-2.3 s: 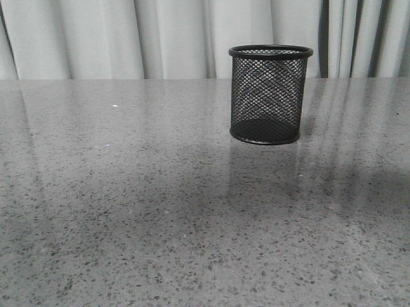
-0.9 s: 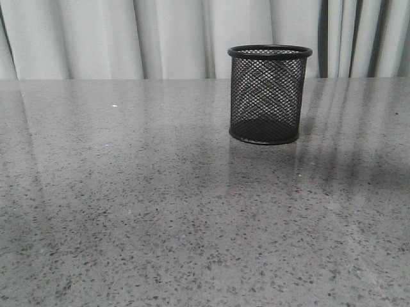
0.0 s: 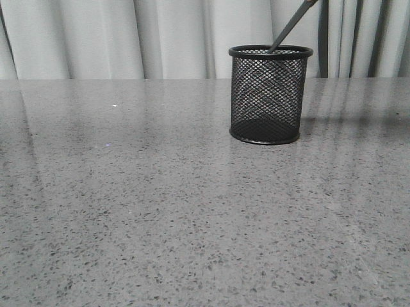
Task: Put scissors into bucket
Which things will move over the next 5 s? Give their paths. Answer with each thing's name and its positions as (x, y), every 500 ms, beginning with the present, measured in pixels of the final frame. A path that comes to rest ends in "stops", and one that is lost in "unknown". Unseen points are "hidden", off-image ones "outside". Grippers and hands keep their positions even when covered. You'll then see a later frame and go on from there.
grey and orange scissors: (293, 23) (293, 36) (295, 46) (297, 50) stops

